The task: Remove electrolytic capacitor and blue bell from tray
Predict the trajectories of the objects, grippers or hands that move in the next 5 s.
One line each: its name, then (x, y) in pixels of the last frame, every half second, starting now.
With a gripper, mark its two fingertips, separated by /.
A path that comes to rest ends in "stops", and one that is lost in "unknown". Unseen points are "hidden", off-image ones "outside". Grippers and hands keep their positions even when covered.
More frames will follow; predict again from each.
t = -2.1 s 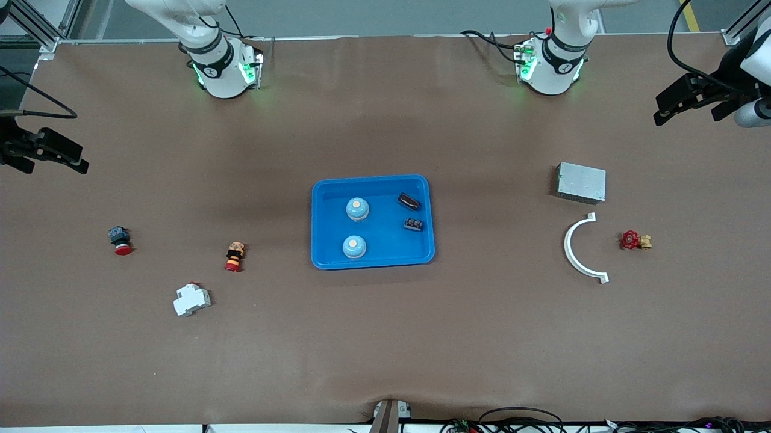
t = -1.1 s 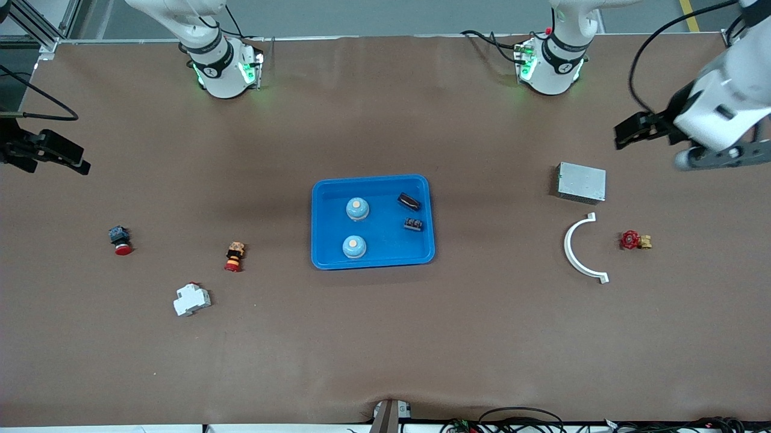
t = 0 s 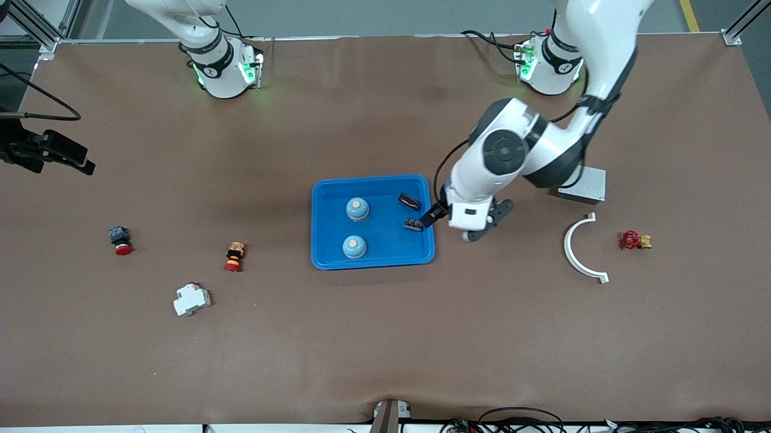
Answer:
blue bell: (358, 209) (358, 209) (358, 209) (358, 209) (358, 209) (358, 209) (358, 209) (357, 210) (355, 212) (313, 219) (224, 234)
dark brown electrolytic capacitor: (410, 201) (410, 201) hidden hidden hidden hidden hidden hidden hidden hidden (548, 250)
robot's left gripper: (429, 220)/(455, 199) (403, 217)/(418, 196) (402, 210)/(414, 192) (406, 207)/(411, 198) (420, 216)/(424, 206) (494, 226)/(497, 215) (533, 240)/(536, 230) (547, 254)/(553, 246) (535, 259)/(548, 242) (475, 255)/(492, 228) (410, 238)/(423, 211)
robot's right gripper: (44, 169)/(91, 170) (110, 181)/(149, 189) (235, 190)/(266, 204) (303, 195)/(331, 212) (335, 194)/(361, 211) (344, 197)/(368, 214) (344, 199)/(368, 216) (346, 200)/(369, 217) (350, 207)/(366, 219) (303, 210)/(324, 221) (210, 231)/(235, 235)

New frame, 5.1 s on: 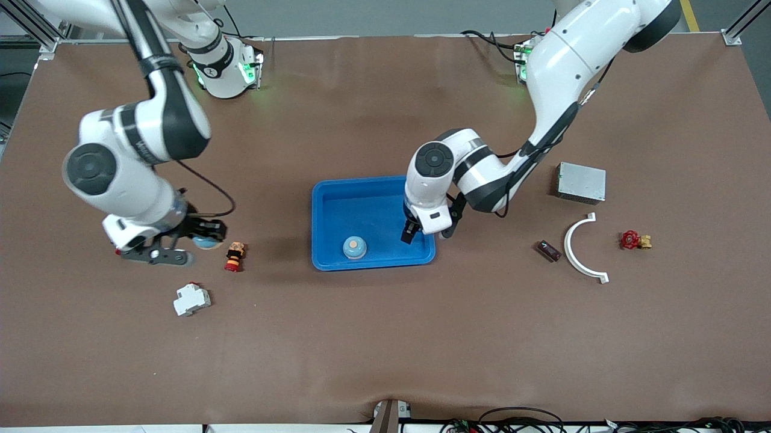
blue bell: (207, 237) (176, 236) (177, 231) (180, 231) (191, 232) stops
robot's left gripper: (409, 237)/(421, 210) (413, 235)/(420, 213) (412, 234)/(415, 224) (444, 248)/(446, 236) (526, 255)/(531, 243) (577, 246)/(584, 235) (593, 244)/(600, 235) (596, 247)/(602, 238) (595, 254)/(614, 233) (603, 267)/(627, 243) (630, 266)/(666, 247)
robot's right gripper: (193, 235)/(219, 238) (164, 236)/(187, 235) (168, 231)/(189, 230) (169, 231)/(190, 230) (178, 234)/(199, 232) (179, 234)/(200, 232) (170, 232)/(200, 230) (218, 217)/(252, 223) (267, 221)/(299, 232) (290, 239)/(322, 250) (318, 241)/(347, 253)

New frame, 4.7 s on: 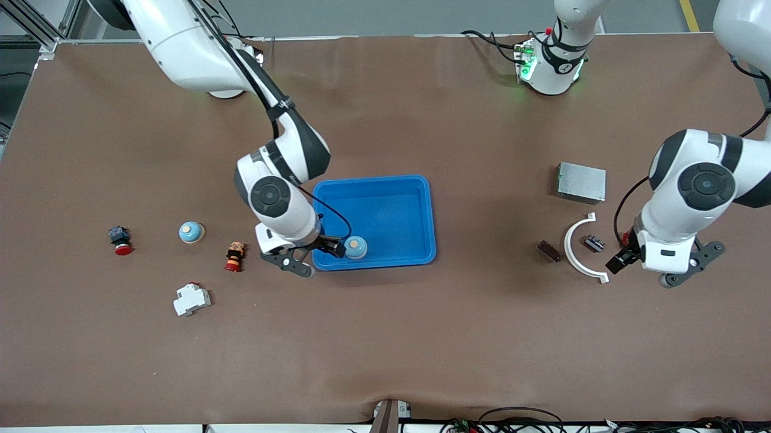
blue bell: (354, 247) (354, 247) (354, 247) (354, 247) (354, 247) (354, 247) (354, 247) hidden (225, 255) (169, 275) (129, 292)
robot's left gripper: (617, 267)/(646, 245) (647, 262)/(688, 246) (675, 242)/(723, 231) (669, 210)/(724, 199) (652, 188)/(707, 181) (652, 161)/(706, 156) (651, 150)/(705, 145) (646, 148)/(699, 145) (642, 149)/(695, 146) stops
robot's right gripper: (305, 242)/(335, 254) (321, 243)/(350, 256) (333, 245)/(360, 258) (338, 243)/(365, 257) (338, 242)/(365, 256) (342, 243)/(364, 255) (341, 242)/(359, 252) (297, 237)/(319, 247) (183, 259)/(209, 259) (120, 289)/(144, 281) (116, 299)/(138, 290)

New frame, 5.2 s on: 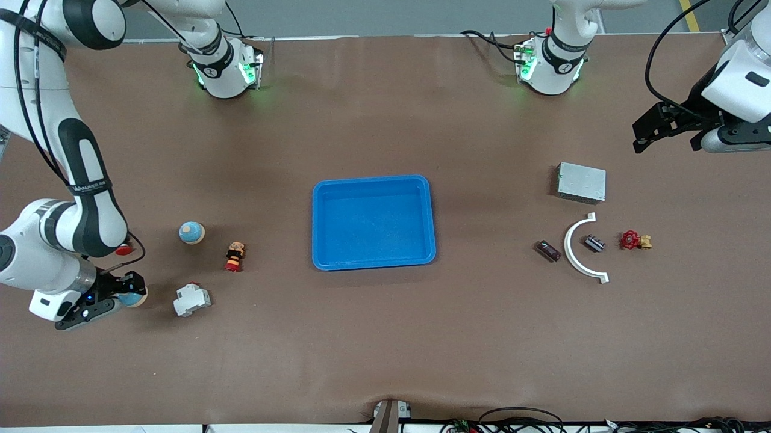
robot's right gripper: (120, 301)/(142, 292) (124, 302)/(146, 292) (125, 291)/(145, 283) (122, 288)/(143, 280) (126, 287)/(146, 279) (113, 289)/(143, 279) (109, 274)/(143, 271) (107, 252)/(147, 253) (97, 226)/(140, 228) (77, 202)/(122, 207) (54, 187)/(101, 190)

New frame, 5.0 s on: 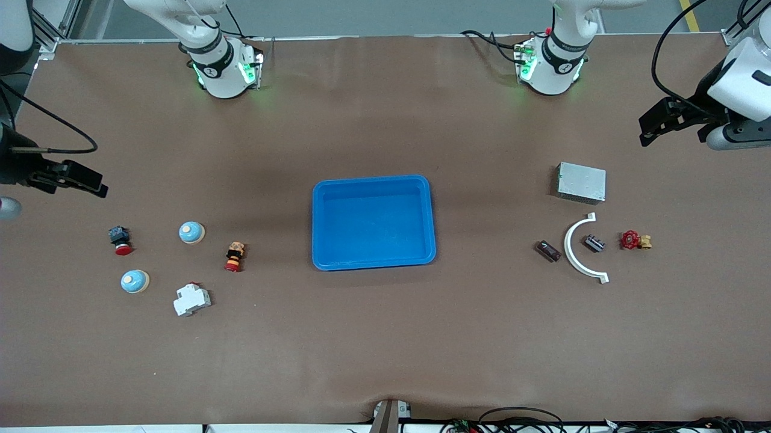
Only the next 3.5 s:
robot's right gripper: (57, 189)/(103, 192) (45, 177)/(92, 181) (36, 169)/(85, 173) stops

